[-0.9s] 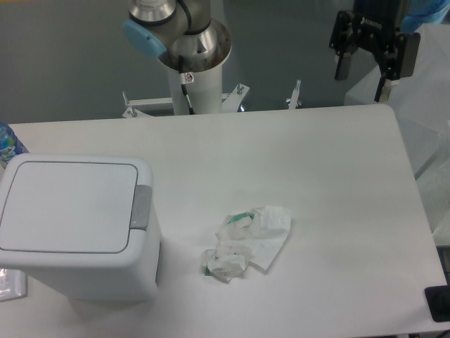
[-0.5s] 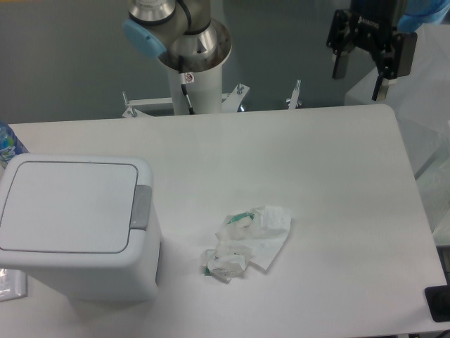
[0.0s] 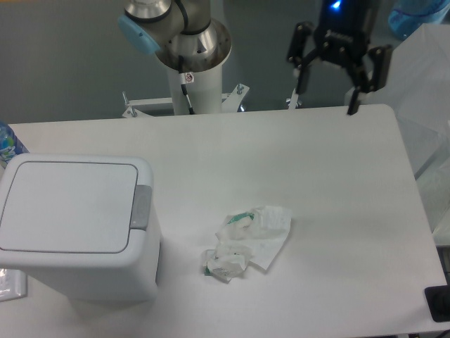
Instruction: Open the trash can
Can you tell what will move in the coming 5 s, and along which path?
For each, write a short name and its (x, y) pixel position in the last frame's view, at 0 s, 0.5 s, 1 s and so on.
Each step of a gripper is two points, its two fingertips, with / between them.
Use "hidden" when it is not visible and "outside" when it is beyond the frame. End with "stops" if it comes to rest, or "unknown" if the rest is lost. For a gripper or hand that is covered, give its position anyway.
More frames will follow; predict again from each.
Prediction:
gripper: (357, 109)/(307, 91) (308, 133)/(256, 113) (278, 174)/(218, 160) (227, 209)/(173, 191) (215, 216)/(160, 203) (214, 218)/(158, 205) (213, 219)/(157, 206) (212, 220)/(156, 207) (209, 221)/(154, 209) (198, 226)/(143, 214) (197, 227)/(143, 215)

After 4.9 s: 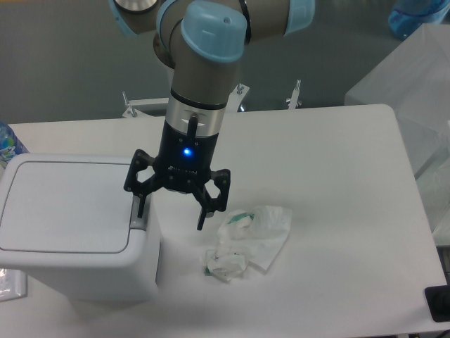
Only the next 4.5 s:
white trash can lid: (68, 207) (68, 207) (68, 207) (68, 207) (68, 207) (40, 196) (12, 186) (11, 193) stops
gripper: (198, 226)/(143, 214) (197, 228)/(143, 216) (197, 228)/(142, 216) (197, 228)/(143, 216) (197, 228)/(143, 216) (197, 228)/(143, 216) (197, 229)/(144, 218) (197, 226)/(141, 215) (242, 218)/(182, 209) (296, 196)/(244, 182)

